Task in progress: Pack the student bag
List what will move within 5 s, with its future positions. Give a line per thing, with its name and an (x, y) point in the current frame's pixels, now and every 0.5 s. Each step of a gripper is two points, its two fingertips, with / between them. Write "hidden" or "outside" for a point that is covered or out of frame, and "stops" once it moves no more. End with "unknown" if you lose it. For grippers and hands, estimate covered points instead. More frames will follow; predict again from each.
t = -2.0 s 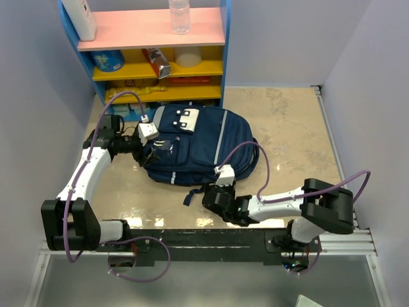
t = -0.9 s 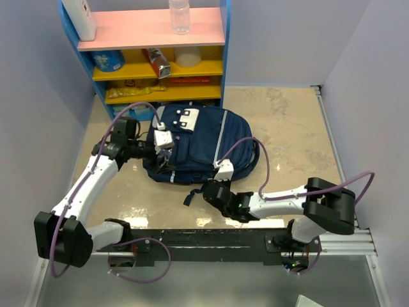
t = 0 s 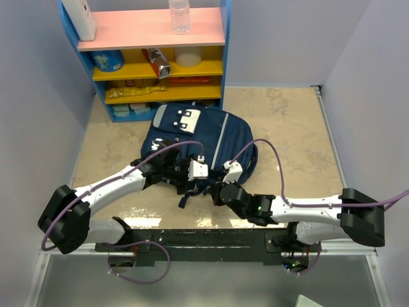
robot's left gripper: (197, 171)/(197, 189) (197, 171)/(198, 186) (196, 169)/(197, 184) (195, 169)/(196, 184) (196, 171)/(197, 185) (193, 185)/(193, 190) (193, 183)/(193, 192) (193, 182)/(193, 191) (194, 180)/(194, 193) (197, 180)/(197, 184) (195, 179)/(195, 179)
robot's right gripper: (209, 189)/(209, 189) (204, 201)/(214, 197) (201, 194)/(210, 192) (208, 190)/(208, 190) (212, 190)/(212, 190) (214, 192)/(214, 192) (203, 195)/(219, 192) (200, 188)/(210, 187) (206, 186)/(207, 186) (207, 191)/(208, 190) (210, 190)/(210, 190)

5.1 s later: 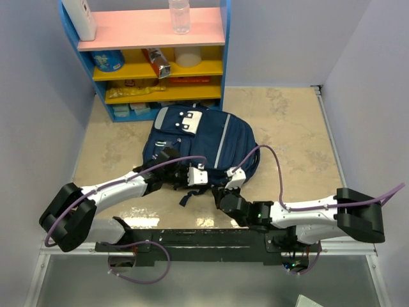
navy blue backpack: (200, 146) (202, 148) (205, 149) (211, 150) (203, 149) stops
robot's left gripper: (193, 179)/(193, 179) (191, 181)/(191, 181) (188, 181)/(188, 181) (170, 175)/(170, 175) (153, 165)/(153, 165) (152, 166)/(152, 166) (152, 169)/(152, 169) (152, 169)/(152, 169) (161, 164)/(162, 168) (188, 180)/(189, 188) (190, 182)/(190, 195)
robot's right gripper: (213, 191)/(214, 191) (221, 193)/(221, 193) (228, 194)/(228, 194) (241, 187)/(241, 187) (224, 194)/(233, 197) (218, 191)/(231, 191) (208, 196)/(220, 192) (211, 194)/(214, 193) (213, 194)/(213, 194) (212, 198)/(225, 197) (210, 197)/(223, 195)

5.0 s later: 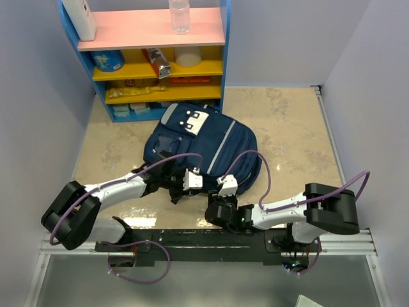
robot's left gripper: (190, 182)/(190, 194) (189, 180)/(189, 180) (189, 170)/(190, 176) (188, 165)/(190, 178) (187, 160)/(188, 176) (188, 161)/(188, 161) (187, 158)/(187, 158) (186, 160)/(186, 160) (187, 161)/(187, 161) (187, 161)/(187, 161) (187, 164)/(187, 164)
robot's right gripper: (209, 197)/(223, 195) (210, 195)/(223, 194) (212, 194)/(225, 193) (213, 194)/(226, 194) (214, 195)/(227, 195) (213, 195)/(226, 195) (207, 193)/(219, 192) (204, 186)/(217, 187) (212, 184)/(217, 184) (213, 185)/(216, 185) (219, 192)/(221, 192)

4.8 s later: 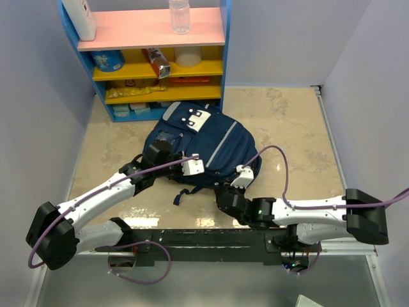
navy blue backpack: (201, 146) (201, 147) (201, 148) (201, 148) (201, 148) (201, 147) (200, 148) (195, 150) (190, 152) (186, 154) (185, 154)
robot's left gripper: (187, 164)/(187, 164) (187, 165)/(187, 165) (186, 167)/(186, 167) (185, 167)/(185, 167) (187, 165)/(187, 165) (187, 166)/(187, 166) (187, 166)/(187, 166) (188, 168)/(188, 168) (180, 172)/(180, 172) (161, 172)/(161, 172) (161, 173)/(161, 173)
robot's right gripper: (217, 189)/(219, 190) (221, 192)/(224, 192) (240, 188)/(240, 188) (219, 193)/(232, 191) (213, 195)/(222, 194) (219, 189)/(220, 189) (224, 189)/(224, 189) (234, 189)/(234, 189) (230, 193)/(230, 193) (218, 197)/(218, 197) (220, 195)/(220, 195)

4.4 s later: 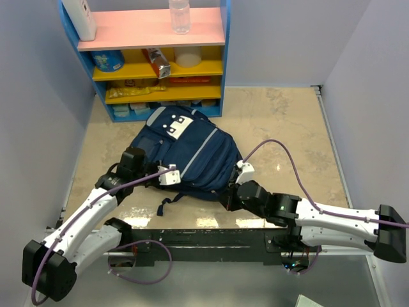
navy blue backpack: (186, 153) (185, 154) (185, 154) (184, 153) (183, 153) (182, 153) stops
robot's left gripper: (163, 171)/(163, 171) (161, 172)/(161, 172) (163, 174)/(163, 174) (157, 148)/(161, 173) (198, 174)/(192, 198) (212, 176)/(207, 200) (209, 182)/(209, 182) (208, 186)/(208, 186) (203, 190)/(203, 190) (194, 191)/(194, 191) (191, 185)/(183, 208)
robot's right gripper: (218, 197)/(218, 197) (219, 196)/(219, 196) (231, 188)/(231, 188) (223, 193)/(223, 193) (223, 194)/(223, 194) (223, 195)/(223, 195) (223, 194)/(223, 194) (228, 193)/(229, 193) (233, 184)/(233, 184) (225, 179)/(225, 179) (231, 188)/(231, 188)

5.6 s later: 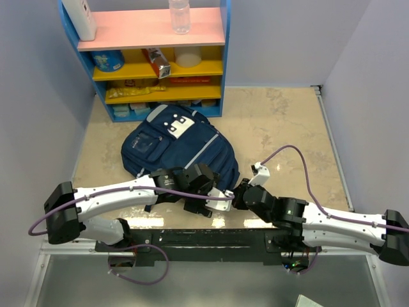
navy blue backpack: (180, 152) (180, 152) (180, 152) (180, 152) (180, 152) (178, 155) (174, 160) (172, 157) stops
robot's left gripper: (207, 180)/(201, 203) (210, 185)/(207, 196) (209, 181)/(203, 204) (207, 191)/(205, 197) (207, 194)/(207, 194) (197, 202)/(197, 202) (178, 205)/(178, 205) (168, 196)/(168, 196) (170, 198)/(169, 203) (180, 193)/(180, 193) (171, 192)/(171, 192)
robot's right gripper: (227, 194)/(227, 194) (228, 194)/(228, 194) (229, 193)/(230, 193) (230, 192)/(230, 192) (237, 181)/(237, 181) (247, 164)/(247, 164) (236, 166)/(237, 166) (211, 185)/(219, 183) (208, 184)/(214, 180) (206, 205)/(213, 197) (200, 200)/(205, 190)

